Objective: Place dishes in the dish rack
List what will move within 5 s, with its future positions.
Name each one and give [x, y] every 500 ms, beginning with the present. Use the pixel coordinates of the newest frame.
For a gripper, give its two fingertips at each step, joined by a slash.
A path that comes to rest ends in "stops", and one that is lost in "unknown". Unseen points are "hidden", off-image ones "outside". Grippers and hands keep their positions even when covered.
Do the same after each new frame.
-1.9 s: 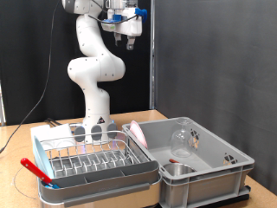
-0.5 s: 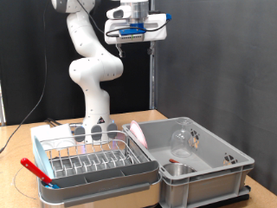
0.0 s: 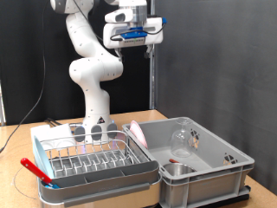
pink plate: [138, 140] [138, 140] [138, 140] [138, 140] [138, 140] [138, 140] [138, 140] [139, 141] [145, 139] [151, 127] [143, 116]
robot gripper: [121, 60]/[147, 57] [121, 76]/[145, 73] [120, 82]/[145, 80] [122, 99]/[145, 97] [123, 114]/[146, 113] [123, 123]/[146, 122] [127, 130]/[144, 129] [133, 129]/[139, 129] [136, 126]/[140, 125] [139, 114]/[143, 113] [134, 101]/[138, 99]

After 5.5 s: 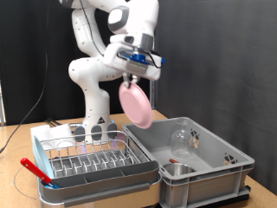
pink plate: [135, 105] [113, 101] [92, 109] [71, 115] [59, 116] [57, 127] [59, 139] [59, 146] [58, 154] [57, 159] [55, 159]
robot gripper: [128, 87]/[132, 86] [108, 80]/[112, 79] [88, 86]/[92, 86] [65, 92]/[70, 93] [53, 94]/[58, 94] [51, 105]/[56, 106] [54, 118]/[59, 119] [54, 124]/[59, 126] [51, 129]/[60, 132] [45, 129]/[64, 135] [37, 117]/[68, 125]

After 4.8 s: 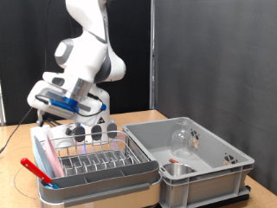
robot gripper: [39, 125]/[68, 133] [40, 110]/[73, 117] [65, 104]/[96, 103] [90, 102]/[115, 96] [117, 102]/[136, 93] [140, 104]/[152, 92] [155, 108]/[163, 94] [166, 107]/[176, 98] [166, 114]/[179, 105] [169, 115]/[182, 105] [169, 133]/[178, 121]

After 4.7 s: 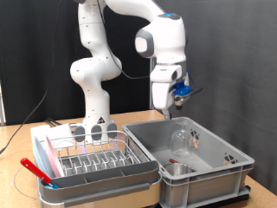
small steel pot: [178, 178] [178, 178] [178, 178] [178, 178] [178, 178] [178, 178] [178, 176] [177, 169] [178, 155] [180, 138] [181, 122]
robot gripper: [168, 120]/[179, 109] [170, 142]/[177, 129] [170, 156]/[176, 143] [173, 166]/[178, 153] [172, 173]/[177, 160] [173, 173]/[175, 166] [173, 171]/[175, 167] [174, 164]/[175, 161] [176, 151]/[176, 148] [178, 136]/[179, 134] [181, 121]/[182, 119]

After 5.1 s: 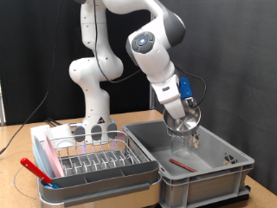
small steel pot: [182, 118] [167, 107] [153, 96] [138, 87] [124, 88] [112, 96] [109, 111] [108, 124] [108, 133] [107, 139] [109, 140]
robot gripper: [181, 118]/[182, 116] [169, 108]/[169, 106] [156, 97]/[155, 96] [143, 89]/[141, 87] [127, 89]/[126, 88] [117, 96]/[116, 95] [113, 112]/[112, 110] [112, 124]/[110, 123] [112, 132]/[110, 130] [114, 136]/[110, 132] [118, 140]/[105, 129]

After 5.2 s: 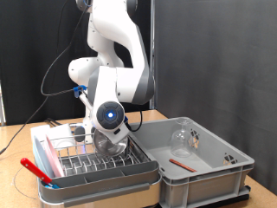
robot gripper: [120, 142]/[103, 127] [122, 140]/[103, 125] [123, 137]/[104, 123] [123, 133]/[105, 120] [122, 127]/[106, 117] [120, 128]/[105, 118] [121, 130]/[105, 120] [121, 130]/[106, 120] [121, 132]/[107, 122] [119, 133]/[108, 123] [118, 133]/[108, 124]

